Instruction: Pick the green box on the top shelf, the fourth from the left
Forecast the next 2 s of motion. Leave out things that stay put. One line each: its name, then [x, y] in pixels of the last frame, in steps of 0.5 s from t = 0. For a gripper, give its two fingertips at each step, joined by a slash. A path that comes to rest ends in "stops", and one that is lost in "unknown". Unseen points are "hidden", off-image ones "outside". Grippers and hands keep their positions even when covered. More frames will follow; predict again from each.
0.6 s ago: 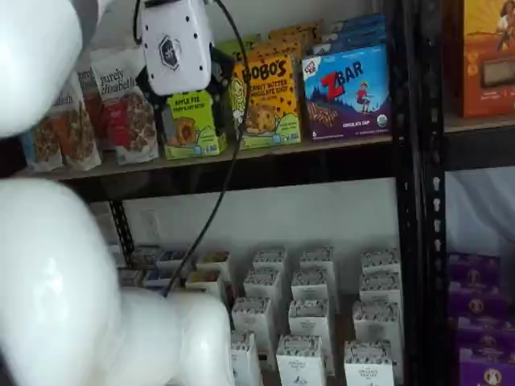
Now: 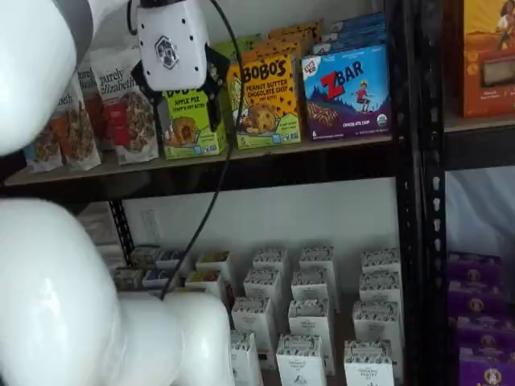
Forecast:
white gripper with black fingers: [163, 137]/[214, 131] [160, 126]/[209, 120] [157, 115]/[205, 108] [159, 104]/[204, 98] [162, 94]/[204, 88]

